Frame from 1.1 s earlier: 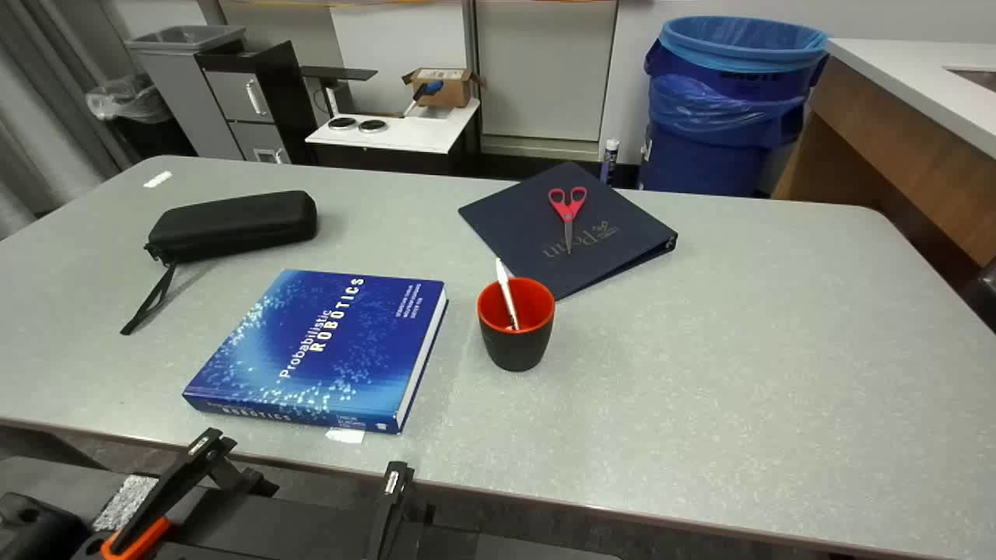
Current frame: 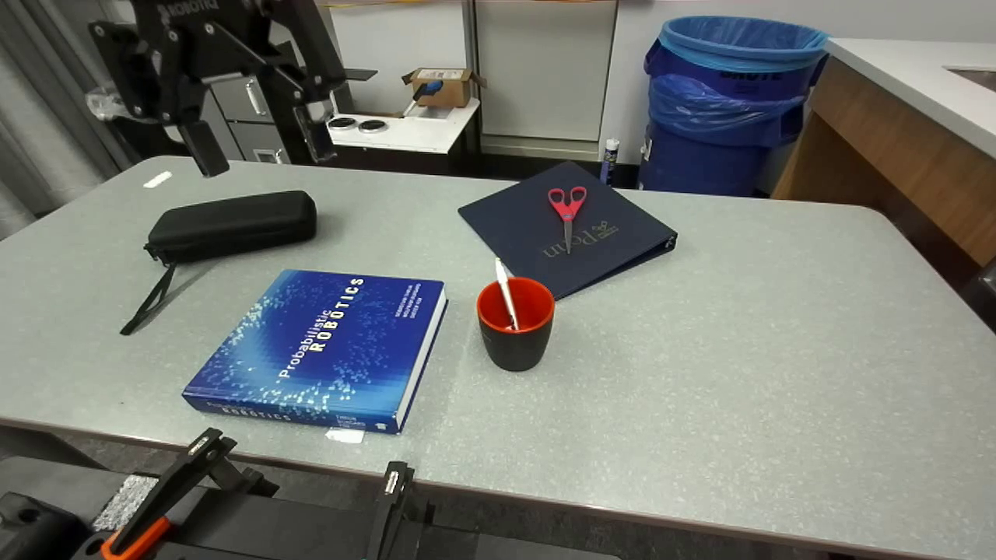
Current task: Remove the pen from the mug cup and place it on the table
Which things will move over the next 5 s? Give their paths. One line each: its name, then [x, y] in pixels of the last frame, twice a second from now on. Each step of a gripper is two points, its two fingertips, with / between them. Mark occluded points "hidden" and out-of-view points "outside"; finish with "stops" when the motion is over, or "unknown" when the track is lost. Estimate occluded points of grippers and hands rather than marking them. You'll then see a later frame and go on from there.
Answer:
white pen: [510, 305] [510, 305] [510, 305] [510, 305] [510, 305] [510, 305] [510, 305] [510, 305] [509, 306] [511, 288] [491, 210]
gripper: [325, 153]/[224, 170] [323, 148]/[222, 165] [466, 206]/[378, 214] [520, 257]/[444, 251] [524, 260]/[450, 254] [534, 264]/[469, 256] [531, 272]/[471, 266] [527, 283]/[492, 279] [519, 287]/[511, 286] [523, 273]/[514, 272] [505, 171]/[496, 169]

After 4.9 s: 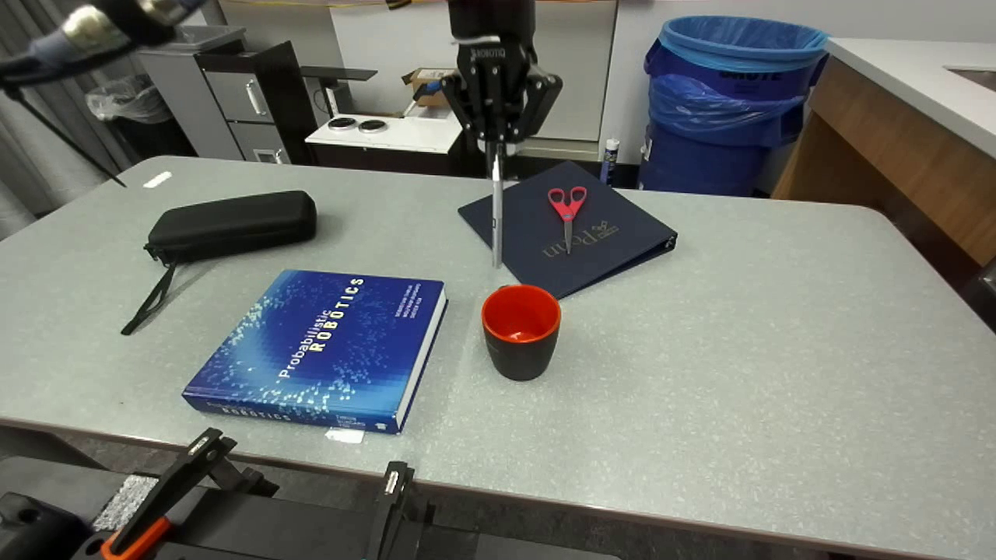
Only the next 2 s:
white pen: [496, 208] [459, 222] [456, 260] [465, 266] [475, 272]
gripper: [510, 179]/[502, 178] [467, 196]/[460, 195] [469, 231]/[463, 230] [469, 228]/[446, 225] [475, 222]/[433, 216]

